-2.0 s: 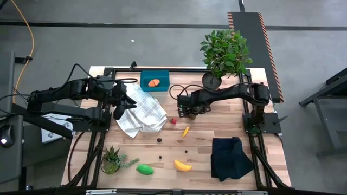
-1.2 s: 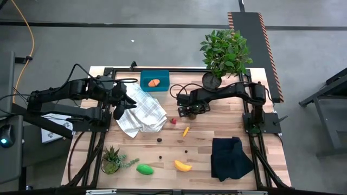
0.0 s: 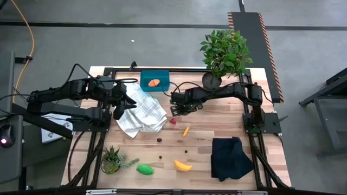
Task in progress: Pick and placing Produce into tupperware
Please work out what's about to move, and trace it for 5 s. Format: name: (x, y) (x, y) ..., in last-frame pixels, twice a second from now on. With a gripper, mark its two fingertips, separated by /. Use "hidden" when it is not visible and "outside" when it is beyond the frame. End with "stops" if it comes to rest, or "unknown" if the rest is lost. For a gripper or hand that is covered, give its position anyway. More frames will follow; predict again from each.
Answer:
brown kiwi: (183, 111) (169, 103) (157, 95) (150, 88) (146, 84) (144, 81) stops
robot's left gripper: (136, 104)/(137, 106) (137, 102)/(137, 105) (141, 89)/(141, 95) (138, 79)/(139, 93) (139, 76)/(141, 92) (141, 74)/(143, 91) (145, 74)/(147, 91) (145, 72)/(148, 89) (146, 74)/(149, 91) stops
robot's right gripper: (180, 113)/(187, 112) (163, 106)/(169, 103) (154, 102)/(159, 98) (145, 95)/(149, 91) (141, 90)/(144, 87) (139, 87)/(142, 84) stops

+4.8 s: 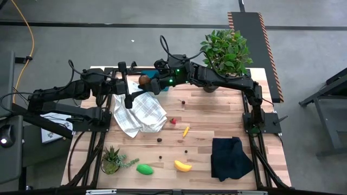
brown kiwi: (144, 80) (144, 80) (144, 81) (145, 83) (145, 83) (144, 82) (144, 81) (138, 83) (142, 73) (147, 74) (152, 75)
robot's left gripper: (146, 75)/(149, 90) (146, 75)/(149, 90) (146, 75)/(149, 90) (147, 76)/(148, 90) (147, 76)/(148, 90) (146, 75)/(148, 89) (145, 74)/(148, 88) (139, 76)/(141, 90) (142, 67)/(145, 78) (145, 65)/(149, 73) (151, 67)/(157, 74)
robot's right gripper: (139, 86)/(142, 83) (139, 86)/(143, 82) (138, 84)/(142, 80) (137, 77)/(141, 74) (136, 61)/(141, 55) (153, 96)/(150, 89) (176, 103)/(183, 94) (185, 104)/(193, 96) stops

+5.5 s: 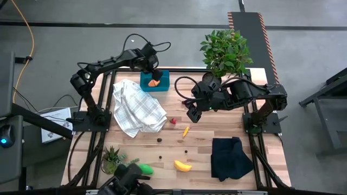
brown kiwi: (157, 76) (160, 77) (163, 79) stops
robot's left gripper: (152, 72)/(159, 76) (151, 73)/(159, 78) (151, 74)/(159, 79) (156, 81)/(162, 85) (154, 82)/(156, 87) (148, 96)/(147, 101) (133, 101)/(133, 106) (128, 131)/(126, 137) (133, 151)/(130, 158) (140, 166)/(136, 176) (144, 166)/(139, 178)
robot's right gripper: (186, 106)/(194, 96) (187, 106)/(195, 97) (188, 107)/(196, 97) (188, 108)/(196, 98) (188, 110)/(195, 100) (190, 122)/(196, 112) (181, 139)/(186, 130) (178, 133)/(183, 123) (182, 139)/(186, 129) (183, 144)/(187, 133) (183, 144)/(187, 133)

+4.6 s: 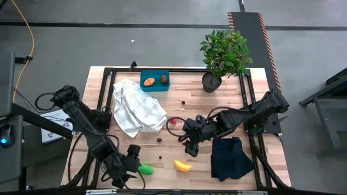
robot's left gripper: (141, 167)/(137, 177) (145, 165)/(140, 177) (146, 165)/(141, 178) (147, 161)/(143, 174) (145, 158)/(142, 171) (148, 159)/(143, 171) (149, 158)/(143, 170) (149, 158)/(143, 170) (148, 160)/(144, 168) stops

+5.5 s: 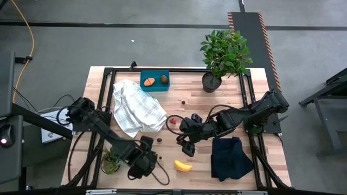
green toy vegetable: hidden hidden (147, 114) (138, 100) (133, 93) (129, 81) (125, 69) (128, 62) (139, 60) (147, 63) (151, 72)
robot's left gripper: (149, 153)/(147, 161) (153, 132)/(152, 141) (146, 110)/(147, 119) (138, 96)/(139, 105) (134, 87)/(137, 96) (130, 77)/(135, 84) (123, 66)/(130, 72) (124, 56)/(131, 61) (141, 53)/(146, 59) (147, 62)/(150, 67) (150, 70)/(153, 74)
robot's right gripper: (177, 143)/(181, 132) (181, 135)/(184, 123) (183, 132)/(186, 121) (182, 130)/(186, 119) (181, 127)/(185, 116) (181, 126)/(185, 115) (181, 126)/(185, 115) (180, 122)/(185, 111) (178, 113)/(184, 103) (177, 105)/(184, 96) (177, 104)/(184, 95)

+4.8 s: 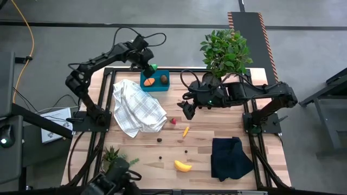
green toy vegetable: (150, 69) (151, 75) (151, 78) (155, 85) (157, 82) stops
robot's left gripper: (150, 68)/(153, 72) (149, 74)/(153, 78) (149, 77)/(152, 81) (149, 76)/(153, 82) (154, 76)/(157, 80) (157, 84)/(157, 87) (156, 95)/(154, 98) (149, 102)/(147, 106) (145, 107)/(143, 113) (143, 122)/(141, 129) (140, 131)/(140, 138)
robot's right gripper: (177, 104)/(184, 95) (177, 104)/(184, 96) (177, 103)/(184, 96) (177, 103)/(184, 96) (177, 104)/(184, 96) (177, 104)/(184, 96) (177, 106)/(184, 97) (178, 112)/(183, 102) (180, 123)/(184, 112) (183, 133)/(186, 121) (184, 149)/(187, 139)

